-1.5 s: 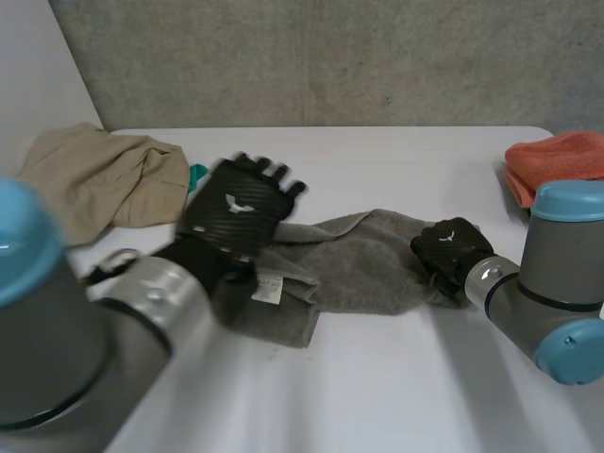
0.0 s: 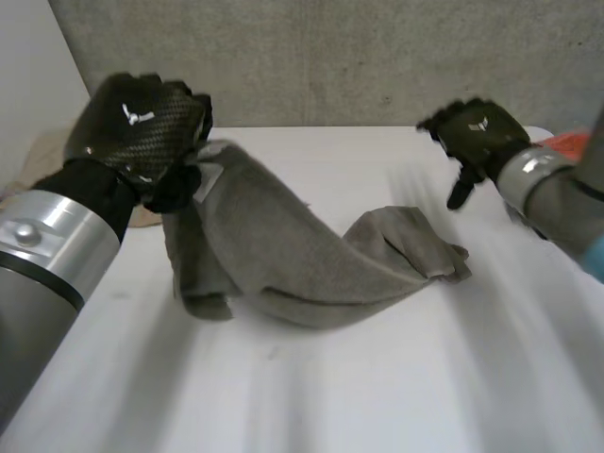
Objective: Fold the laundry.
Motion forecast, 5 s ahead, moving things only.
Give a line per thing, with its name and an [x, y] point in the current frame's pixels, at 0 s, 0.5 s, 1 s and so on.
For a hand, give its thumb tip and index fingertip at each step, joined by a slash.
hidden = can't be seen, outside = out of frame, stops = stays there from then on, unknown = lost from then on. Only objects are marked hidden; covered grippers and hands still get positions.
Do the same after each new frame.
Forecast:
gray towel: [292, 247] [283, 195] [286, 125] [300, 162] [308, 211] [302, 225] [301, 225] [300, 226] [298, 230] [297, 230] [327, 281]
left robot hand: [193, 170]/[204, 143] [210, 116]/[212, 85] outside [130, 120]/[127, 103] [135, 163]/[133, 146] [116, 161]/[115, 143] [118, 162]/[117, 144] [120, 166]/[119, 148] [123, 180]/[124, 164] [123, 188]/[124, 172] [102, 292]/[115, 276]
right robot hand: [452, 206]/[419, 126] [420, 251]/[409, 203] [460, 61]/[453, 38] [441, 176]/[428, 149] [439, 271]/[428, 224] [477, 302]/[442, 256] [466, 286]/[440, 249] [459, 276]/[439, 245] [467, 295]/[438, 252] [457, 270]/[442, 250] [535, 312]/[513, 297]

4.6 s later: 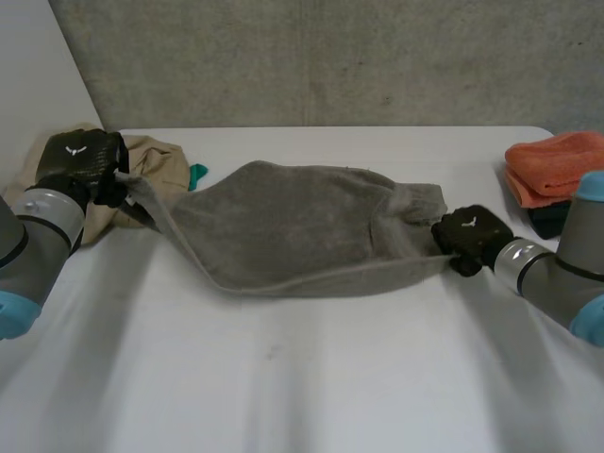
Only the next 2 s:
gray towel: [297, 230] [335, 293] [297, 42] [319, 186] [332, 298]
left robot hand: [123, 189]/[124, 174] [96, 318]/[113, 302] outside [157, 188]/[161, 174] [96, 325]/[111, 304]
right robot hand: [454, 263]/[444, 249] [555, 324]/[530, 310] outside [492, 203]/[478, 189] [566, 340]/[543, 323]

